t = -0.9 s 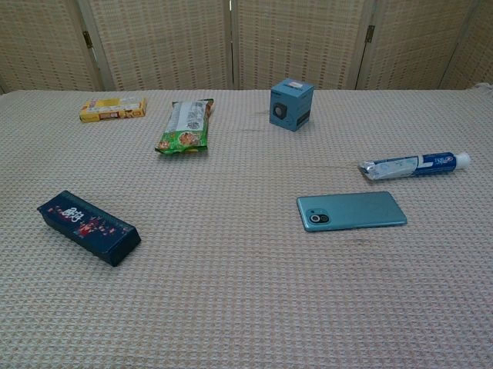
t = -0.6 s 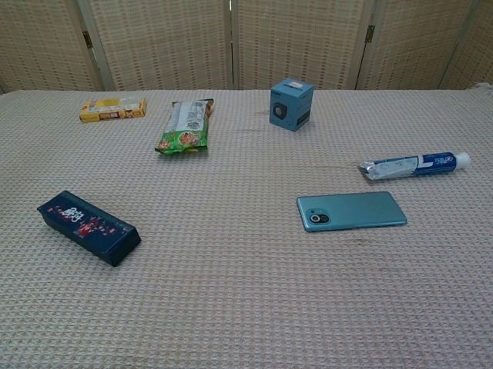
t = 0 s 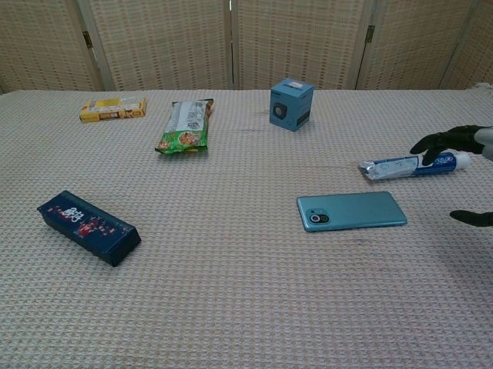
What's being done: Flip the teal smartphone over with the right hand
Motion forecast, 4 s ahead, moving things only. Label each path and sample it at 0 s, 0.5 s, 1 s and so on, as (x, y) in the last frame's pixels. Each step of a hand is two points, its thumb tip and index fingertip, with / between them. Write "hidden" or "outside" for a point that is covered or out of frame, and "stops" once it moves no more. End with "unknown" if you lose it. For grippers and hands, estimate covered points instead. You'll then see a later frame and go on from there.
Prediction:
teal smartphone: (351, 211) (351, 211) (351, 211) (351, 211) (347, 201) (347, 180) (347, 197) (347, 212) (347, 215)
right robot hand: (451, 214)/(411, 151) (390, 224)/(363, 181) (371, 228)/(347, 188) (367, 229)/(346, 191) (361, 216)/(344, 191) (359, 188)/(340, 174) (357, 186)/(344, 178) (352, 183)/(324, 138) (461, 144)/(426, 71)

